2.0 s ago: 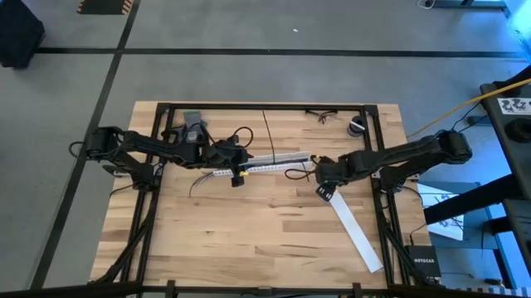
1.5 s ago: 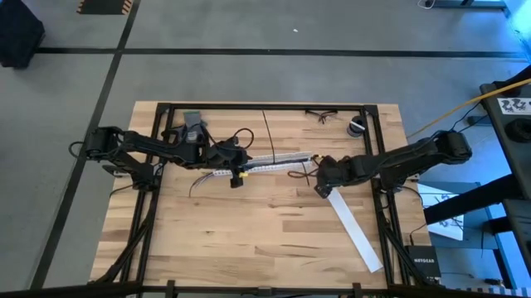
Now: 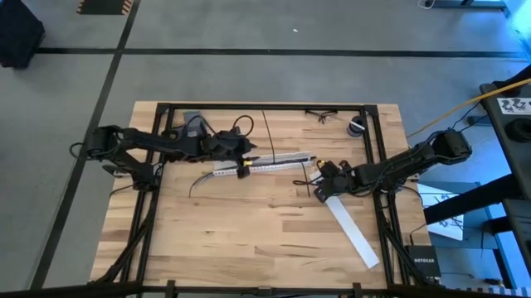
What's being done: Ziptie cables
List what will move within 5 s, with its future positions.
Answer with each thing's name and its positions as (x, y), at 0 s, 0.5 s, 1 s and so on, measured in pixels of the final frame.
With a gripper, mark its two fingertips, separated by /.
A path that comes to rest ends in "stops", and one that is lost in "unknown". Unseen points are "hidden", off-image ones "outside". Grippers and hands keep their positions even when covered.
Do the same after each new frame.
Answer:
robot's left gripper: (257, 149)/(260, 159) (257, 152)/(259, 163) (257, 157)/(259, 168) stops
robot's right gripper: (318, 182)/(324, 177) (318, 181)/(325, 174) (313, 185)/(321, 174) (313, 183)/(322, 172) (309, 183)/(318, 172) (313, 183)/(323, 174) (318, 183)/(329, 176) (317, 185)/(327, 177) (318, 185)/(329, 177) (312, 188)/(323, 181) (300, 197)/(307, 186)

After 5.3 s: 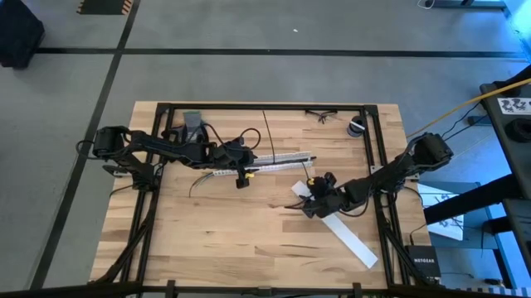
white slotted cable duct: (262, 164) (262, 164) (262, 164) (262, 164) (262, 164) (255, 167) (242, 176) (232, 185) (228, 187) stops
flat white duct cover: (334, 223) (333, 223) (334, 219) (334, 219) (334, 219) (334, 218) (333, 216) (332, 216) (331, 218) (329, 221) (322, 223)
bundle of cables: (251, 167) (251, 167) (251, 167) (251, 167) (250, 167) (243, 170) (229, 178) (219, 187) (215, 189) stops
long black zip tie: (270, 137) (270, 137) (270, 137) (270, 137) (270, 144) (262, 146) (243, 150) (236, 161) (236, 162) (234, 157) (231, 157)
short black zip tie: (305, 171) (305, 171) (305, 171) (305, 171) (305, 172) (297, 175) (282, 186) (272, 196) (265, 200) stops
robot's left gripper: (257, 159)/(259, 170) (257, 159)/(258, 170) (259, 158)/(260, 169) (272, 148)/(274, 161) (281, 155)/(282, 168) (274, 163)/(274, 173) (253, 175)/(253, 184) (249, 183)/(249, 195) (248, 179)/(247, 192) (253, 180)/(253, 193) (254, 180)/(254, 193)
robot's right gripper: (300, 195)/(308, 185) (298, 195)/(306, 186) (298, 193)/(305, 186) (298, 193)/(305, 185) (297, 193)/(305, 185) (297, 192)/(305, 184) (293, 196)/(299, 186) (293, 197)/(298, 187) (291, 200)/(295, 189) (290, 199)/(294, 188) (283, 203)/(290, 191)

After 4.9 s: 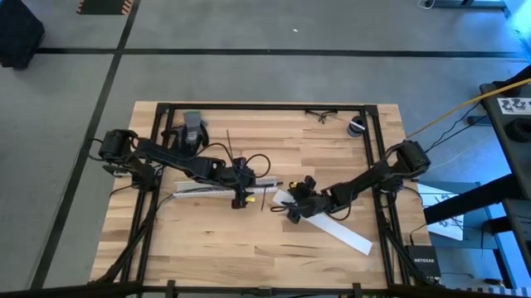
flat white duct cover: (322, 222) (324, 228) (323, 228) (323, 228) (323, 227) (324, 222) (324, 212) (323, 192) (322, 181) (321, 175) (320, 173)
short black zip tie: (264, 198) (264, 197) (264, 197) (264, 197) (264, 197) (264, 197) (264, 197) (264, 195) (265, 188) stops
robot's left gripper: (254, 180)/(254, 193) (254, 180)/(254, 193) (254, 180)/(254, 193) (254, 182)/(254, 195) (255, 188)/(255, 201) (255, 189)/(254, 202) (255, 187)/(255, 200) (259, 179)/(259, 192) (260, 178)/(261, 190) (261, 170)/(262, 182) (261, 173)/(262, 185)
robot's right gripper: (283, 202)/(289, 191) (279, 208)/(286, 193) (276, 216)/(281, 200) (277, 216)/(283, 201) (278, 215)/(283, 201) (279, 213)/(283, 202) (279, 204)/(283, 193) (279, 188)/(281, 176) (279, 185)/(279, 173) stops

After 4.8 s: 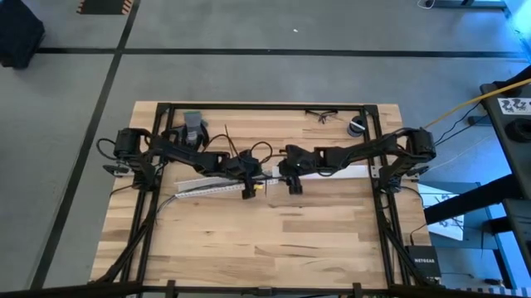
white slotted cable duct: (227, 183) (227, 183) (227, 182) (225, 180) (224, 178) (223, 179) (223, 179) (222, 177) (218, 174) stops
flat white duct cover: (320, 172) (319, 174) (318, 175) (314, 174) (313, 174) (314, 173) (315, 174) (314, 176) (309, 178) stops
bundle of cables: (215, 185) (215, 185) (215, 185) (213, 182) (213, 180) (213, 180) (212, 180) (212, 177) stops
long black zip tie: (231, 153) (231, 153) (232, 152) (231, 151) (231, 149) (231, 149) (231, 149) (233, 147) (232, 145) stops
short black zip tie: (265, 187) (265, 188) (265, 187) (263, 185) (261, 184) (257, 184) (257, 187) (255, 184) stops
robot's left gripper: (261, 173)/(262, 185) (262, 173)/(263, 185) (264, 175)/(265, 187) (264, 176)/(264, 188) (263, 175)/(264, 187) (261, 170)/(262, 182) (249, 173)/(250, 185) (252, 175)/(253, 187) (255, 178)/(256, 190) stops
robot's right gripper: (278, 179)/(278, 168) (278, 181)/(277, 169) (275, 181)/(275, 170) (271, 182)/(270, 171) (271, 182)/(270, 171) (271, 182)/(270, 171) (271, 182)/(270, 170) (270, 181)/(270, 170) (262, 182)/(263, 171) stops

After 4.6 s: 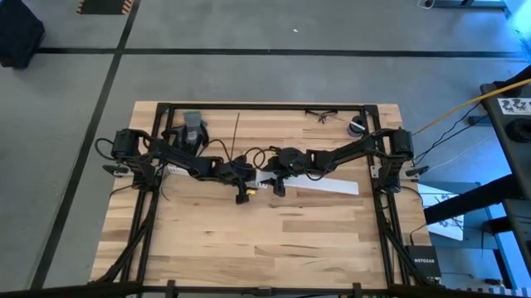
flat white duct cover: (309, 182) (309, 181) (309, 181) (309, 180) (310, 180) (311, 180) (311, 180) (311, 180) (311, 182) (306, 183) (297, 182)
robot's left gripper: (257, 179)/(257, 191) (256, 177)/(257, 189) (256, 176)/(256, 189) (250, 171)/(251, 184) (250, 168)/(249, 182) (251, 173)/(249, 186) (253, 175)/(252, 186) stops
robot's right gripper: (261, 181)/(262, 171) (261, 181)/(262, 171) (261, 181)/(262, 167) (261, 181)/(263, 166) (262, 180)/(263, 165) (262, 180)/(263, 164) (266, 178)/(268, 162) (269, 186)/(272, 171) (271, 186)/(272, 174) (266, 187)/(267, 177) (253, 187)/(254, 177)

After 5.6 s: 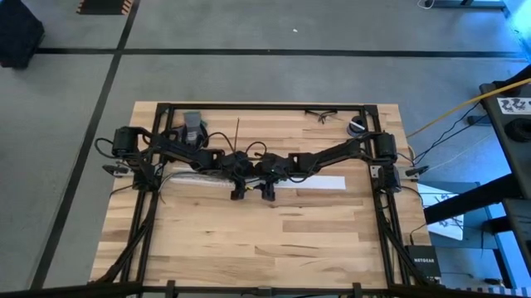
flat white duct cover: (295, 181) (294, 184) (293, 188) (293, 188) (293, 188) (295, 187) (295, 184) (295, 183) (293, 182) (283, 183) (280, 185)
long black zip tie: (236, 147) (233, 149) (236, 147) (238, 154) (232, 151) (232, 153) (232, 153) (231, 152) (230, 152) (227, 153) (226, 151)
short black zip tie: (247, 185) (244, 185) (240, 184) (237, 184) (237, 186) (238, 187) (238, 188) (238, 188) (237, 187) (231, 189) (230, 189)
robot's left gripper: (254, 177)/(253, 189) (253, 177)/(251, 190) (248, 168)/(247, 182) (230, 172)/(229, 186) (230, 175)/(229, 188) (236, 181)/(235, 191) stops
robot's right gripper: (257, 191)/(257, 181) (254, 193)/(255, 182) (255, 195)/(257, 181) (256, 196)/(257, 182) (256, 196)/(257, 182) (253, 196)/(254, 182) (253, 196)/(253, 181) (258, 191)/(258, 176) (255, 189)/(255, 179) (244, 191)/(245, 181) (243, 191)/(244, 179)

